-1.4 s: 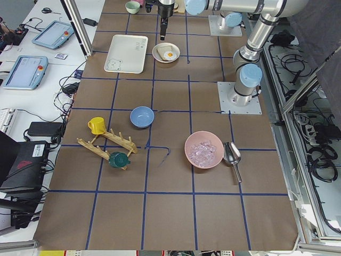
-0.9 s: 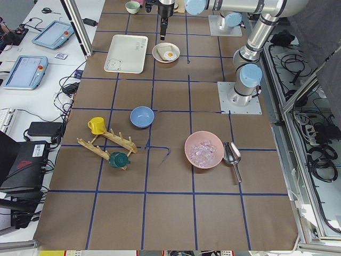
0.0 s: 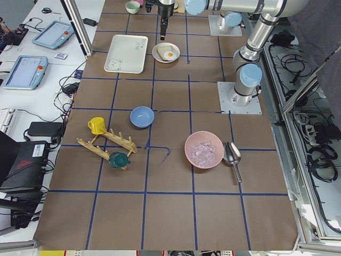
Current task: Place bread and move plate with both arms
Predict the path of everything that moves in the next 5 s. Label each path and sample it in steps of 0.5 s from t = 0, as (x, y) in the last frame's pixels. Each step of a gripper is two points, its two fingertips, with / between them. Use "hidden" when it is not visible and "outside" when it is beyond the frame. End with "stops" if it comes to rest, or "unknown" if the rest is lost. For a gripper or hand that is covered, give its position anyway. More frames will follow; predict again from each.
robot's right gripper: outside outside outside outside outside outside outside (169, 4)/outside (169, 8)/(171, 2) (169, 9)/(171, 3) (171, 8)/(172, 5)

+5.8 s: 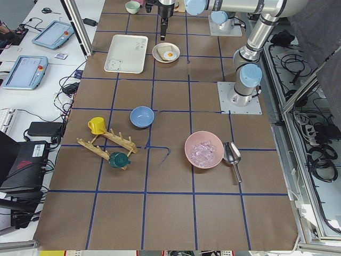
robot's right gripper: (172, 6)/(172, 6) (171, 5)/(172, 5) (172, 3)/(172, 3) (172, 3)/(172, 3) (171, 5)/(172, 2) (170, 6)/(171, 3) (171, 7)/(171, 4) (171, 6)/(172, 4) (171, 4)/(172, 4) outside outside

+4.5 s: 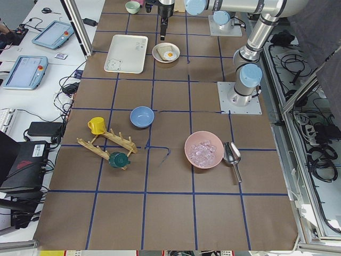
bread slice: hidden hidden (165, 23) (167, 33) (167, 42) (166, 47) (167, 48) stops
robot's left gripper: (163, 41)/(164, 30) (163, 41)/(164, 30) (163, 41)/(164, 30) (163, 41)/(164, 30) (163, 41)/(164, 30) (163, 41)/(164, 30) (163, 41)/(164, 30) (164, 41)/(165, 30) (165, 41)/(166, 30) (166, 45)/(166, 34) (168, 55)/(166, 44)
robot's right gripper: outside outside (166, 14)/(166, 14) (170, 35)/(170, 34) (169, 41)/(169, 41) (168, 45)/(168, 45) (169, 46)/(169, 45) (172, 48)/(171, 45) (162, 39)/(161, 30) (152, 11)/(152, 4) outside

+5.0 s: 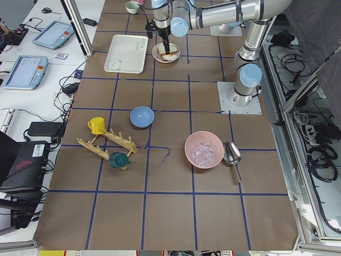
bread slice: (168, 50) (168, 50) (168, 51) (168, 52) (168, 52) (166, 50) (159, 48) (147, 46) (135, 45) (131, 47) (128, 50)
round white plate with bread and egg: (166, 53) (166, 53) (166, 53) (167, 54) (167, 54) (166, 52) (158, 50) (146, 48) (135, 46) (131, 49) (127, 51)
robot's left gripper: (168, 54)/(166, 44) (168, 62)/(166, 52) (171, 67)/(170, 58) (172, 67)/(171, 61) (171, 64)/(171, 64) (169, 62)/(169, 61) (164, 56)/(164, 55) (151, 52)/(151, 51) (138, 52)/(138, 52) (133, 56)/(133, 56) (131, 57)/(130, 52)

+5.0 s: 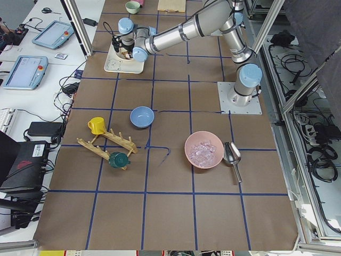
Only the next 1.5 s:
robot's left gripper: (131, 57)/(130, 53) (139, 46)/(136, 34) (159, 35)/(157, 23) (168, 35)/(168, 24)

